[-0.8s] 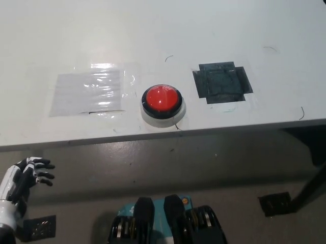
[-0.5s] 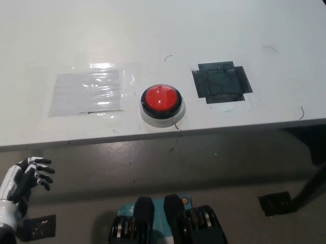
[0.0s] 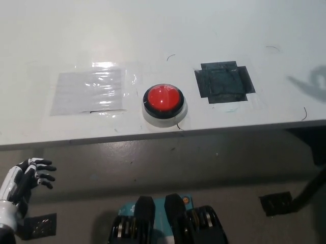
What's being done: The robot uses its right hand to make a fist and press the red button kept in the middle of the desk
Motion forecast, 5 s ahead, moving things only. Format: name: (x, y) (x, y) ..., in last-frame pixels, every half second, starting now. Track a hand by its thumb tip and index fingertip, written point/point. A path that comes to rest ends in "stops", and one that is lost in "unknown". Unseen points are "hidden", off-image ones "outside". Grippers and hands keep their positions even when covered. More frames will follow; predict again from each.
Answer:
left hand: (38, 165)/(52, 163) (39, 166)/(54, 163) (41, 165)/(56, 162) (42, 162)/(58, 161) (44, 156)/(58, 155) (44, 149)/(58, 147) (43, 146)/(58, 145) (43, 146)/(58, 145) (42, 152)/(58, 151) (41, 157)/(57, 156) (40, 159)/(55, 158)
right hand: outside outside (144, 25)/(170, 16) (142, 55)/(168, 48) (127, 90)/(156, 83) (126, 94)/(153, 88) (132, 94)/(154, 87) (134, 94)/(154, 87) (145, 56)/(171, 50) (191, 17)/(223, 14) outside

